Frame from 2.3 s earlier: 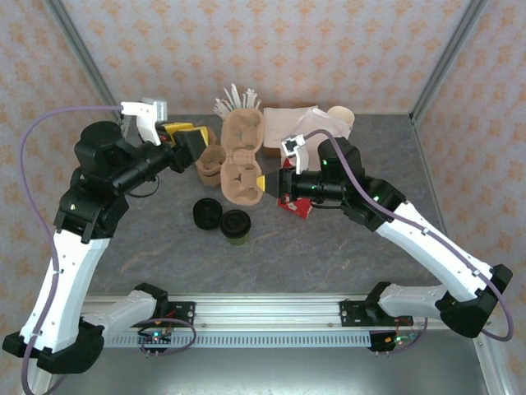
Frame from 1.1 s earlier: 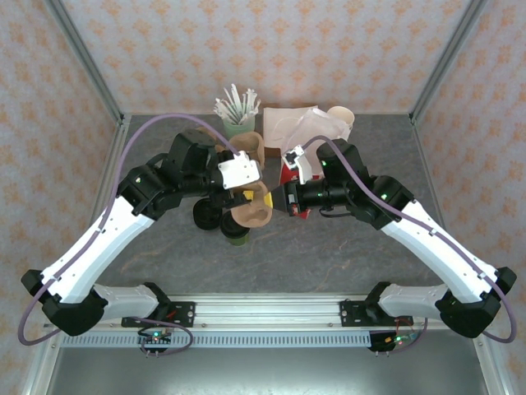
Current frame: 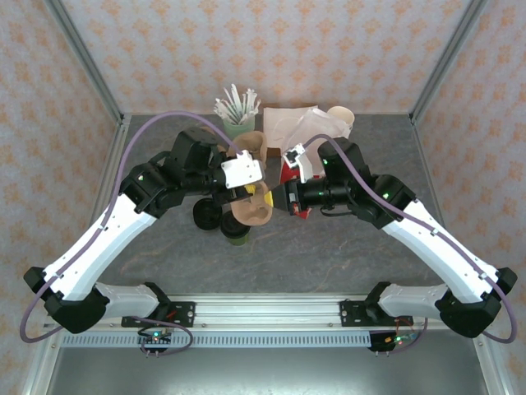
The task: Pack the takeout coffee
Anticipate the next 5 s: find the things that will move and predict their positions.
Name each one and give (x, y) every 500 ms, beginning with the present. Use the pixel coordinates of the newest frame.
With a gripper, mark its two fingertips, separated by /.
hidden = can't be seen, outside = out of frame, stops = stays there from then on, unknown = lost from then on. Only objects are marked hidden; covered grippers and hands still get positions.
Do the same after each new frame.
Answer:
brown pulp cup carrier: (250, 177) (253, 173) (257, 169) (260, 165) (264, 163) (269, 162) (281, 181) (285, 197) (285, 206) (284, 210) (284, 205)
red paper bag: (311, 162) (311, 162) (311, 162) (310, 162) (309, 163) (307, 165) (308, 196) (301, 204) (297, 208) (293, 213) (293, 214)
robot's left gripper: (249, 170)/(253, 185) (250, 168)/(253, 179) (251, 161)/(256, 172) (253, 159)/(259, 170) (255, 158)/(260, 169) (264, 155)/(269, 166) (277, 171)/(281, 181) (280, 189)/(284, 198) (282, 201)/(285, 209) (279, 199)/(284, 207) (279, 197)/(284, 204)
robot's right gripper: (267, 198)/(267, 198) (270, 191)/(280, 189) (340, 154)/(361, 161) (338, 152)/(355, 160) (332, 152)/(345, 159) (333, 157)/(334, 157) (323, 176)/(323, 176) (320, 186)/(321, 186) (317, 191)/(317, 191) (314, 198)/(315, 198) (311, 201)/(311, 201)

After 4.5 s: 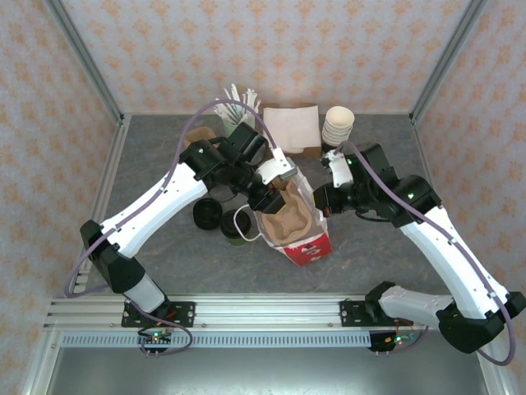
brown pulp cup carrier: (284, 210) (284, 205) (286, 199) (289, 193) (290, 190) (291, 189) (293, 184) (290, 190) (290, 193) stops
red paper bag: (293, 213) (293, 214) (293, 210) (293, 204) (293, 202) (293, 202) (294, 203) (295, 204) (296, 206) stops
robot's left gripper: (279, 199)/(284, 207) (279, 197)/(284, 204) (278, 194)/(284, 199) (281, 187)/(288, 191) (282, 185)/(289, 189) (282, 185)/(290, 189) (284, 181)/(292, 184) (280, 184)/(288, 188) (284, 190)/(291, 196) (286, 195)/(292, 202) (286, 197)/(291, 206)
robot's right gripper: (314, 198)/(315, 198) (311, 201)/(311, 201) (325, 185)/(340, 186) (324, 207)/(331, 211) (323, 203)/(329, 207) (324, 205)/(325, 205) (323, 211)/(323, 211) (324, 212)/(325, 212) (321, 213)/(321, 213) (320, 212)/(323, 215) (332, 198)/(347, 202)

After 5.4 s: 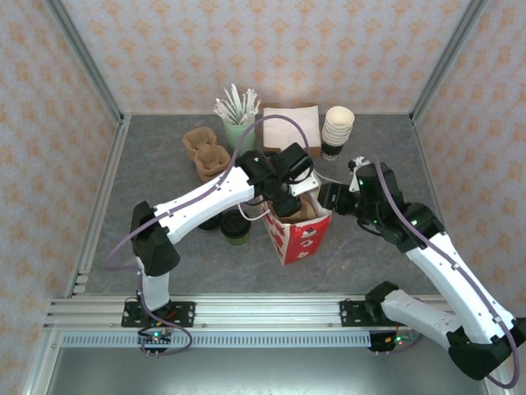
robot's left gripper: (287, 199)/(292, 208) (289, 199)/(293, 208) (289, 200)/(294, 208) (288, 203)/(292, 212) (288, 205)/(292, 214) (289, 209)/(293, 218) (289, 212)/(292, 221) (290, 214)/(294, 223) (289, 216)/(293, 226) (289, 209)/(298, 232) (285, 202)/(296, 228)
robot's right gripper: (322, 191)/(338, 194) (319, 191)/(330, 192) stops

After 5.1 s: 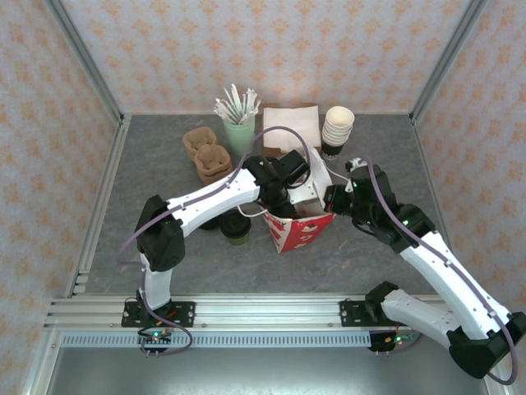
red paper bag: (296, 202) (299, 208) (306, 207) (312, 199) (311, 196) (314, 193) (315, 193) (315, 193) (315, 193) (313, 195) (305, 202)
robot's left gripper: (284, 202)/(295, 227) (287, 193)/(298, 219) (299, 174)/(314, 199) (264, 137)/(292, 157) (206, 173)/(240, 187) (199, 209)/(230, 218) (199, 208)/(230, 217) (199, 208)/(231, 217) (200, 210)/(232, 219) (205, 210)/(236, 219) (213, 214)/(241, 221)
robot's right gripper: (328, 192)/(328, 192) (336, 196)/(336, 196) (339, 195)/(339, 195) (338, 193)/(339, 193) (331, 187)/(338, 190) (333, 170)/(355, 177) (351, 152)/(379, 157) (342, 143)/(367, 144) (325, 150)/(342, 151) (332, 155)/(333, 155) (335, 165)/(335, 165)

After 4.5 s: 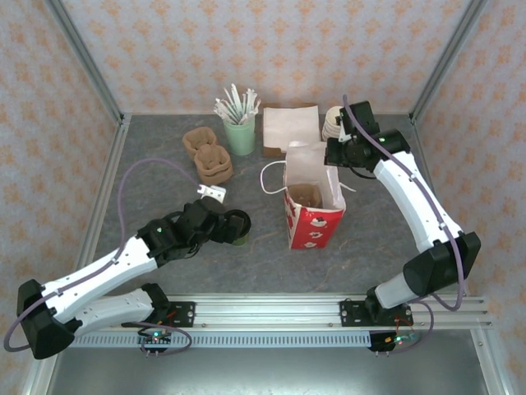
red paper bag: (313, 195) (305, 202) stops
robot's left gripper: (205, 210)/(236, 219) (213, 214)/(241, 221) (219, 220)/(246, 226) (221, 220)/(246, 226) (222, 219)/(246, 225) (224, 218)/(247, 224) (222, 216)/(249, 223) (224, 216)/(248, 222) (222, 219)/(246, 224) (223, 220)/(244, 224) (221, 214)/(242, 218)
robot's right gripper: (332, 156)/(333, 156) (335, 165)/(335, 165) (335, 167)/(335, 167) stops

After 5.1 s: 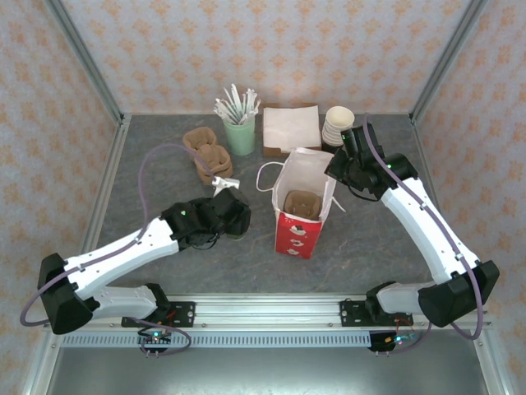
brown pulp cup carrier: (300, 212) (294, 212) (276, 214) (257, 216) (257, 216) (257, 216) (257, 216) (257, 216) (252, 215) (242, 213) (242, 222)
red paper bag: (302, 202) (296, 202) (273, 203) (256, 206) (256, 206) (256, 206) (256, 206) (256, 207) (252, 206) (245, 202) (242, 219)
green coffee cup with black lid: (233, 219) (228, 189) (228, 168) (247, 169) (257, 177) (256, 185) (252, 188) (251, 190) (250, 190) (247, 190) (248, 197)
robot's left gripper: (221, 209)/(243, 214) (205, 179)/(230, 183) (204, 156)/(231, 161) (229, 156)/(254, 163) (242, 167)/(265, 173) (240, 169)/(263, 175) (234, 176)/(256, 181) (235, 179)/(257, 184) (236, 182)/(258, 186) (232, 183)/(254, 187) (235, 187)/(256, 191)
robot's right gripper: (337, 169)/(337, 169) (329, 168)/(330, 169) (306, 170)/(306, 170) (288, 171)/(291, 173) (302, 152)/(315, 160) (284, 144)/(295, 144) (270, 144)/(279, 139) (264, 157)/(269, 153) (259, 161)/(259, 161) (258, 162)/(258, 162) (259, 173)/(259, 173)

